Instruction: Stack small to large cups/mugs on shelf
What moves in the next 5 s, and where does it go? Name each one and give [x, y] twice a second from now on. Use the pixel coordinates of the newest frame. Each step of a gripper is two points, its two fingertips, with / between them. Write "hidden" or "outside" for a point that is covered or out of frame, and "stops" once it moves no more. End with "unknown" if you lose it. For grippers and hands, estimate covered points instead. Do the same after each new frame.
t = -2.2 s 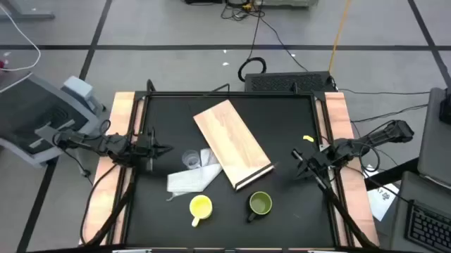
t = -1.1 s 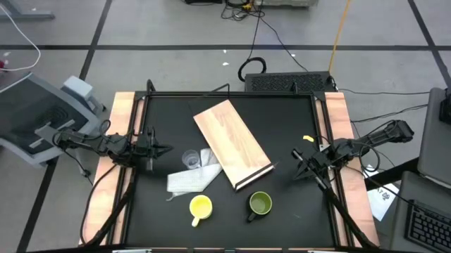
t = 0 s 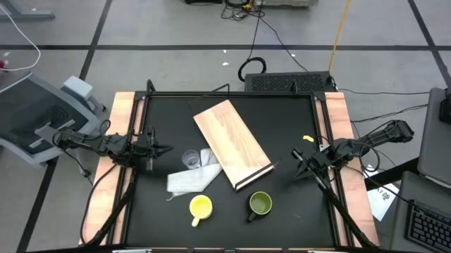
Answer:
right gripper: [292, 177]/[294, 179] [292, 177]/[294, 179] [292, 177]/[294, 179] [292, 177]/[294, 179] [292, 175]/[294, 177] [283, 175]/[285, 178] [276, 184]/[278, 186] [271, 190]/[273, 192] [267, 195]/[269, 197] [262, 200]/[264, 202] [263, 200]/[264, 202]

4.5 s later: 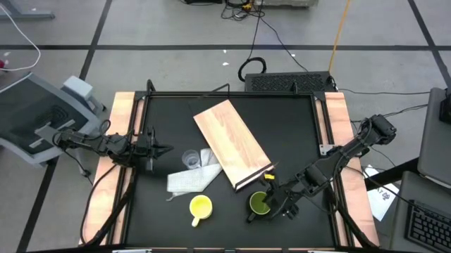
dark mug with green interior: [259, 205] [259, 205] [259, 205] [259, 205] [259, 205] [259, 205] [259, 205] [260, 206] [262, 212] stops
right gripper: [262, 200]/[264, 202] [263, 200]/[264, 202] [264, 196]/[266, 200] [266, 192]/[269, 200] [262, 193]/[268, 205] [261, 191]/[266, 204] [261, 191]/[265, 203] [260, 192]/[263, 201] [260, 197]/[263, 201] stops

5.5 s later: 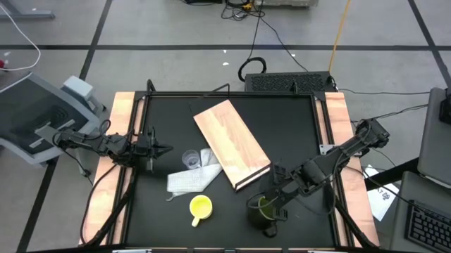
dark mug with green interior: [263, 214] [256, 202] [246, 185] [238, 165] [233, 131] [229, 118] [226, 112] [228, 115] [230, 119] [233, 124] [234, 127]
right gripper: [261, 197]/[264, 201] [256, 185]/[258, 189] [247, 168]/[249, 171] [238, 149]/[241, 152] [235, 116]/[238, 119] [232, 104]/[235, 107] [230, 99]/[233, 102] [232, 104]/[234, 106] [234, 108]/[236, 111] [236, 114]/[239, 117] [237, 116]/[240, 119]

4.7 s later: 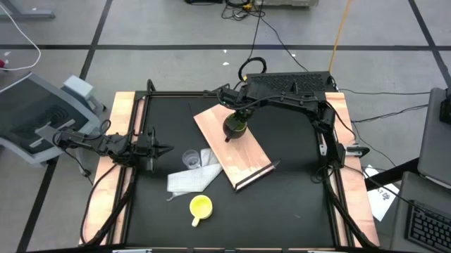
right gripper: [237, 116]/[240, 119] [237, 116]/[240, 119] [237, 116]/[239, 120] [237, 116]/[237, 120] [239, 113]/[234, 121] [241, 111]/[233, 119] [249, 117]/[247, 129] [257, 155]/[257, 160] [262, 167]/[262, 170] [267, 168]/[268, 175] [270, 166]/[272, 177]

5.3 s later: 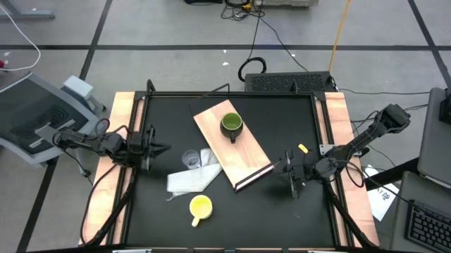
left gripper: [171, 148]/[171, 146] [163, 131]/[163, 129] [182, 118]/[182, 116] [208, 111]/[208, 110] [222, 110]/[223, 109] [226, 110]/[227, 108] [227, 109]/[228, 108] [228, 108]/[230, 107] [229, 111]/[232, 111] [230, 116]/[234, 115] [230, 120]/[235, 118]

